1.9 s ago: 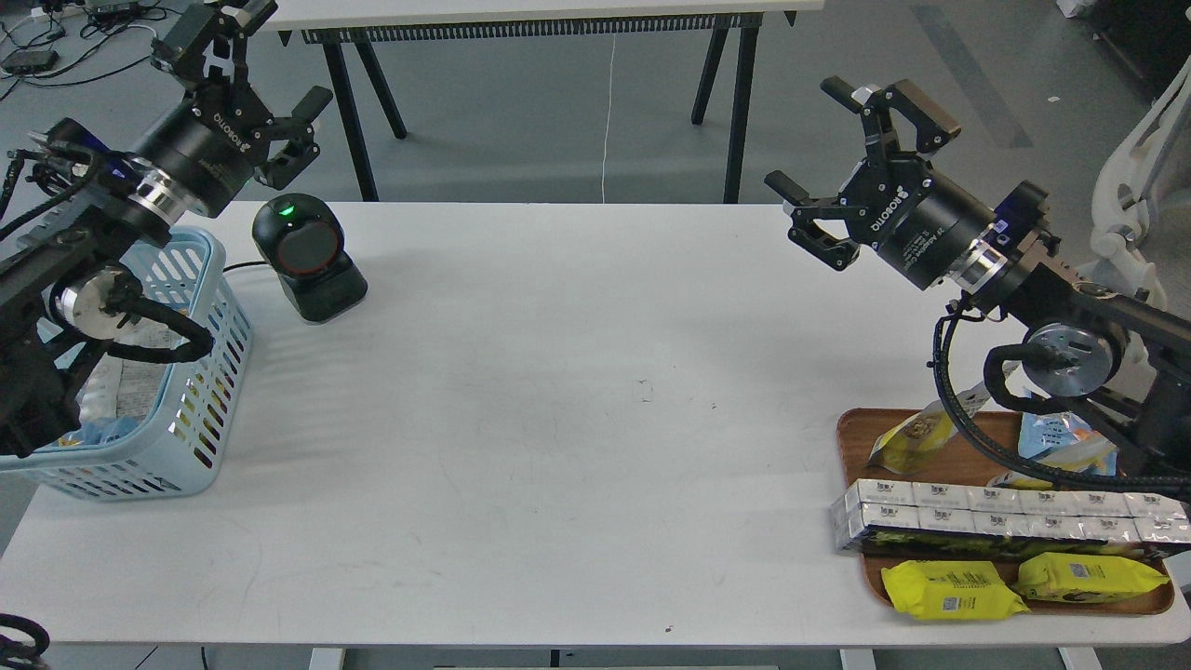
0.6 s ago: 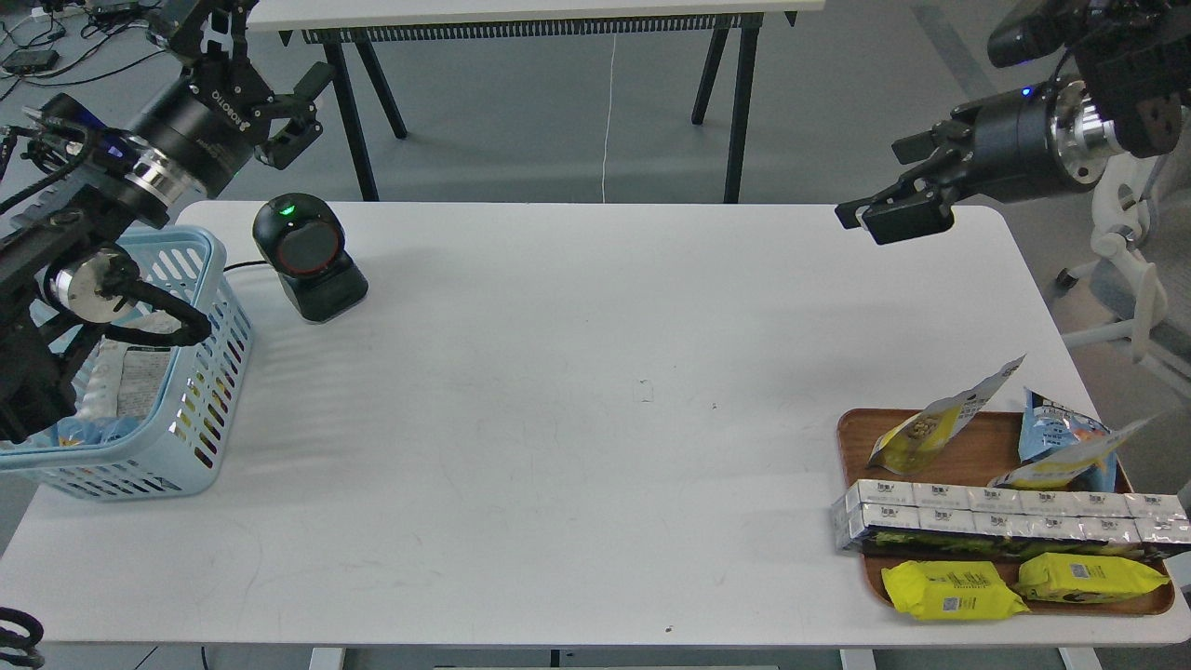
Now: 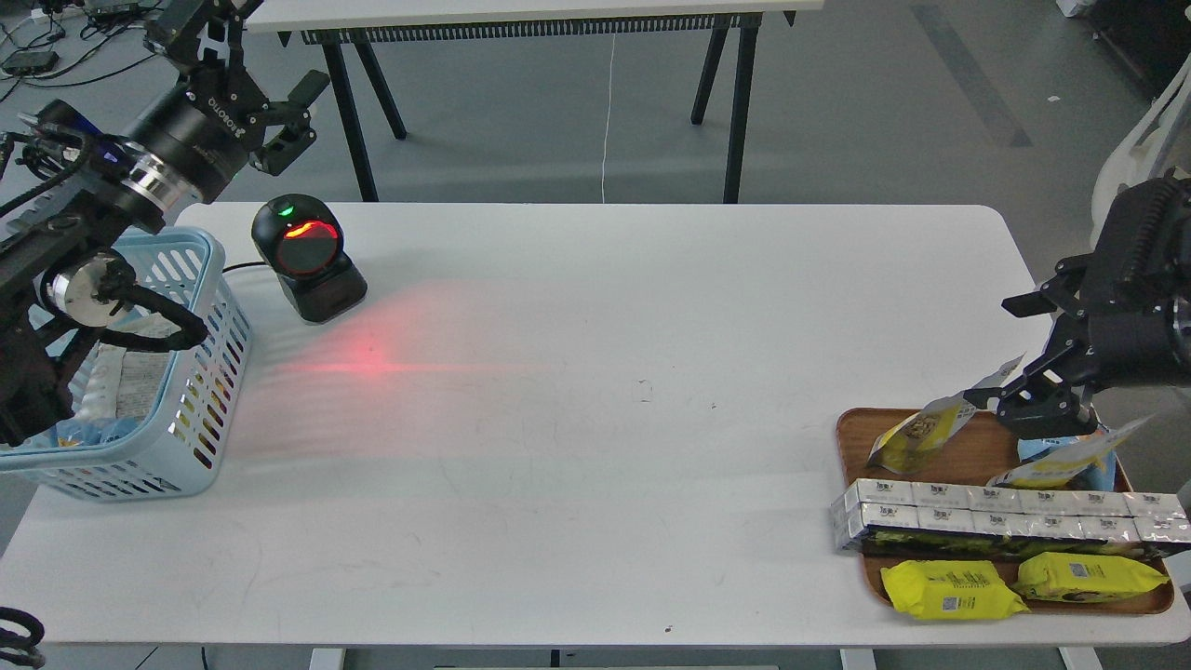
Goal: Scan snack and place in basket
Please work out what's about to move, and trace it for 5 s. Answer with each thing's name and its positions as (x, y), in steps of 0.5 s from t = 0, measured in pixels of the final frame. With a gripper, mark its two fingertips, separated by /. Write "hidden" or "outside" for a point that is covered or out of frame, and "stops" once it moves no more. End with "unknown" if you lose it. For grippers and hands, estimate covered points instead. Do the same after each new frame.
yellow and white snack pouch: (936, 424) (936, 424) (931, 426) (928, 427) (870, 350) (647, 326) (540, 397) (530, 404) stops
robot's left gripper: outside/(327, 83) (270, 5)/(318, 88) (257, 10)/(304, 92) (258, 13)/(305, 94) (257, 11)/(304, 93) outside/(281, 73) outside/(264, 75) outside/(228, 70) outside/(226, 77) outside/(199, 10) outside
robot's right gripper: (974, 379)/(1011, 294) (954, 400)/(988, 323) (917, 408)/(936, 362) (921, 390)/(921, 390) (893, 330)/(893, 330) (636, 281)/(636, 281) (503, 361)/(503, 360) (504, 389)/(522, 313) (459, 70)/(526, 45) outside outside/(817, 70)

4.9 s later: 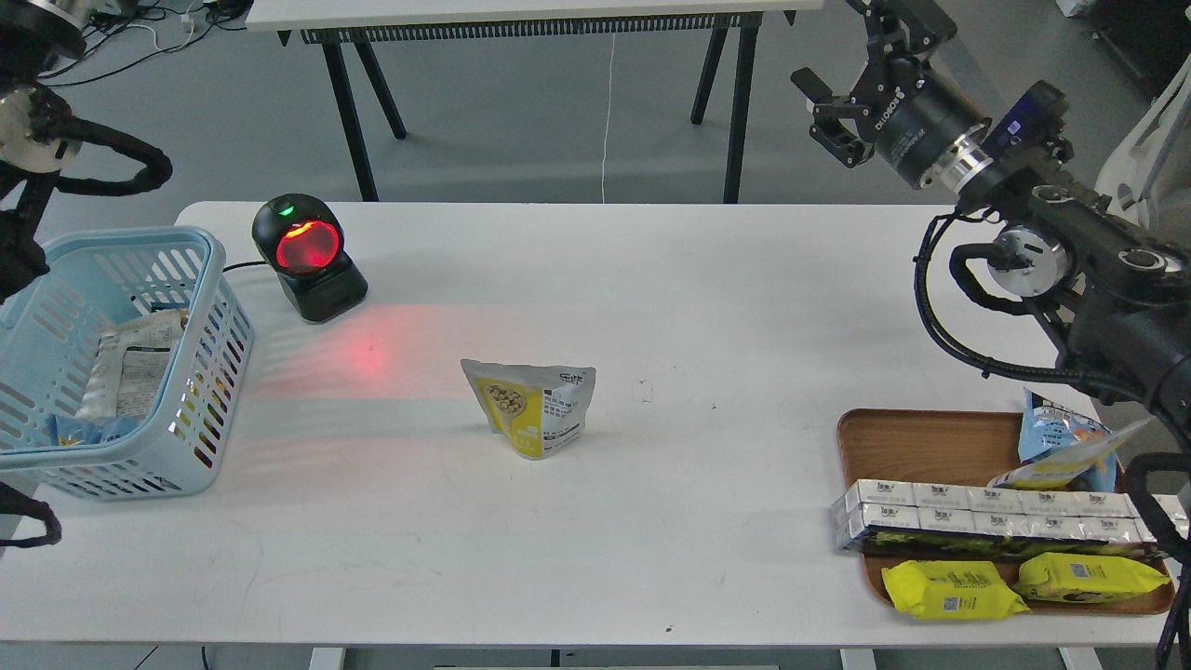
yellow and white snack pouch: (530, 404) (530, 404) (530, 404) (530, 404) (528, 401) (482, 335) (375, 248) (190, 189) (92, 226) (90, 290) (97, 305)
robot's left gripper: outside outside (597, 352)/(560, 277) (541, 400)/(519, 358) (499, 389)/(499, 389) (474, 336)/(474, 336) (344, 243)/(344, 243) (146, 116)/(146, 116) (17, 233)/(17, 233) (90, 317)/(83, 312) (193, 250)/(122, 199)
robot's right gripper: outside/(804, 58) (941, 48)/(877, 120) (956, 70)/(891, 141) (980, 77)/(913, 147) (972, 90)/(906, 159) (971, 96)/(906, 165) (969, 96)/(903, 164) (961, 95)/(896, 163) stops

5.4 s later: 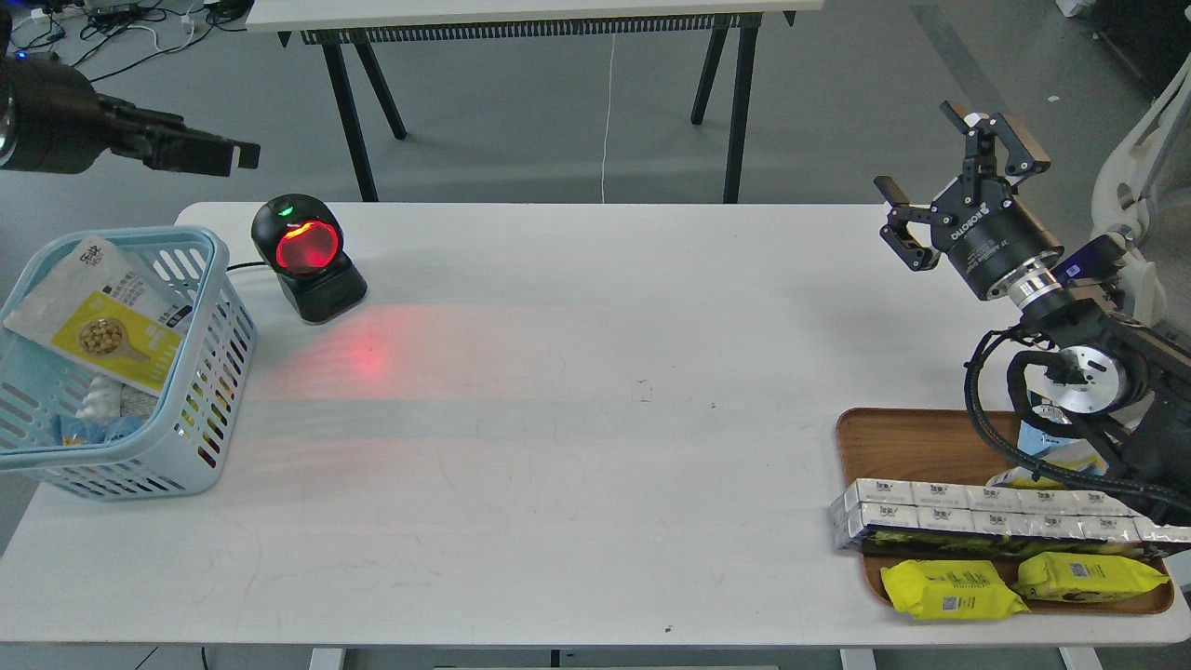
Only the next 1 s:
robot's left gripper: (249, 149)/(176, 121) outside outside/(294, 17)
robot's right gripper: (951, 96)/(887, 165) (937, 36)/(869, 113) outside/(835, 85)

